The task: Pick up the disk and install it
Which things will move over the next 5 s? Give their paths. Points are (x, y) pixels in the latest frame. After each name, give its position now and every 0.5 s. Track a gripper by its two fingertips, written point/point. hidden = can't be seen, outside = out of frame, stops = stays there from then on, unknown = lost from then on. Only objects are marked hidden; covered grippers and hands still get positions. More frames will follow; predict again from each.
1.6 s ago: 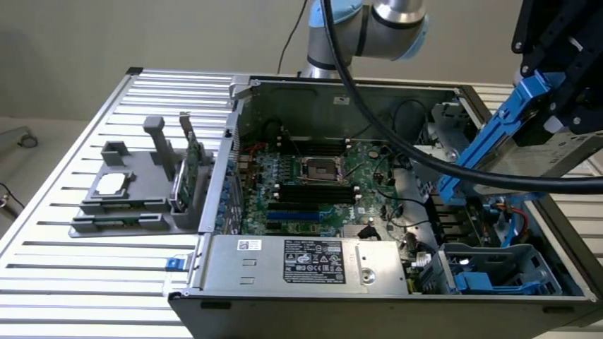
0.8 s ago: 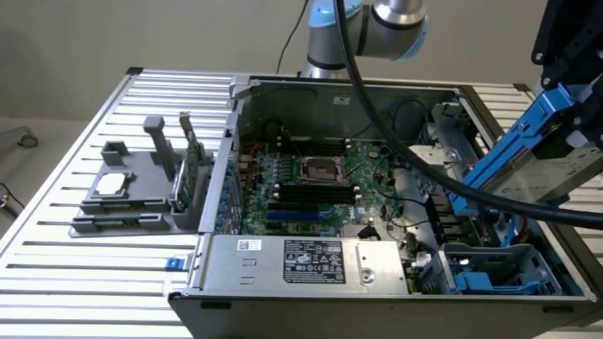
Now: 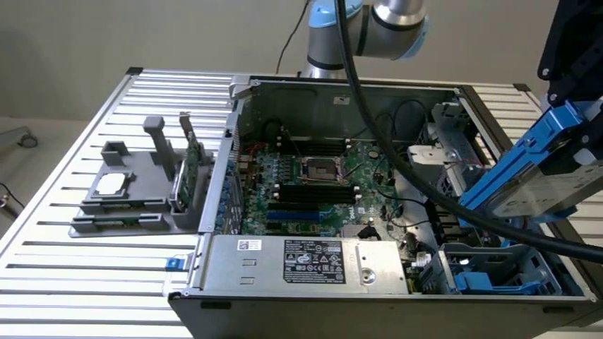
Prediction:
hard drive in blue caddy: (547, 169) (547, 179) (546, 188) (546, 197) (544, 201) (542, 204) stops
gripper: (535, 143)/(551, 167) (539, 151)/(555, 176) (543, 162)/(560, 186) (538, 170)/(555, 195) (534, 178)/(549, 202) (529, 183)/(544, 206) stops

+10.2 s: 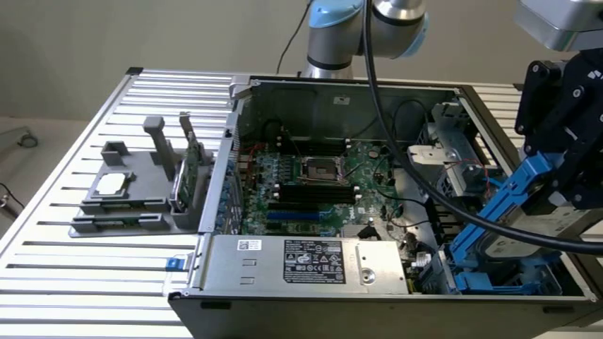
hard drive in blue caddy: (536, 211) (535, 212) (534, 213) (533, 215) (532, 216) (531, 217) (531, 217) stops
gripper: (519, 188)/(533, 209) (517, 190)/(531, 211) (516, 191)/(530, 212) (516, 193)/(529, 213) (515, 193)/(528, 214) (514, 193)/(527, 214) (514, 194)/(527, 215) (513, 195)/(526, 215) (512, 196)/(523, 217) stops

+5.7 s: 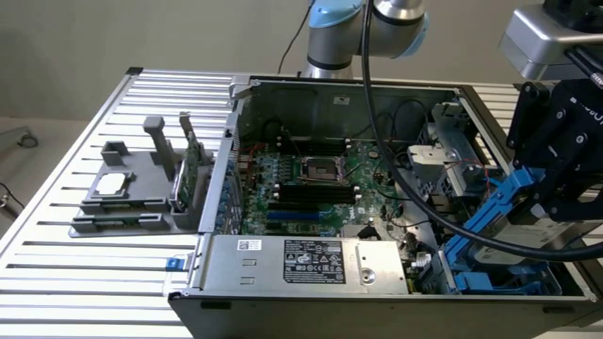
hard drive in blue caddy: (527, 221) (526, 221) (526, 221) (526, 221) (525, 221) (524, 222) (523, 224) (521, 226) (519, 230) (516, 233) (514, 237)
gripper: (508, 199)/(518, 219) (507, 198)/(517, 218) (506, 197)/(516, 217) (505, 197)/(516, 217) (505, 197)/(515, 218) (504, 198)/(515, 219) (503, 200)/(514, 220) (501, 201)/(512, 222) (499, 204)/(510, 224) (496, 207)/(507, 227) (495, 209)/(505, 229)

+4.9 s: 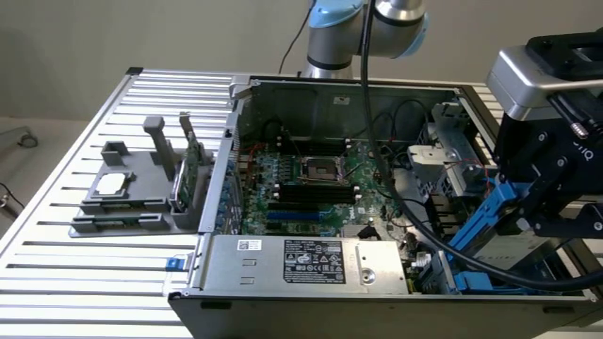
hard drive in blue caddy: (514, 236) (511, 239) (493, 259) (483, 274) stops
gripper: (495, 208)/(506, 229) (494, 211)/(504, 231) (492, 212)/(504, 235) (490, 212)/(503, 238) (489, 213)/(503, 239) (490, 215)/(502, 237) (495, 224)/(496, 226) stops

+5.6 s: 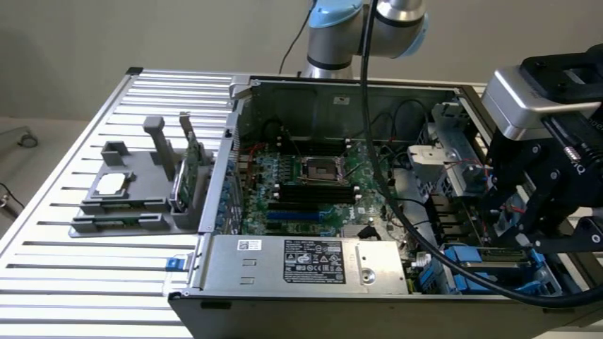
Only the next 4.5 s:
gripper: (489, 211)/(503, 240) (489, 209)/(504, 243) (491, 210)/(502, 244) (492, 211)/(501, 245) (494, 213)/(499, 245) (496, 214)/(498, 246) (498, 216)/(496, 247) (499, 218)/(494, 248) (501, 220)/(493, 248) (503, 223)/(491, 249)

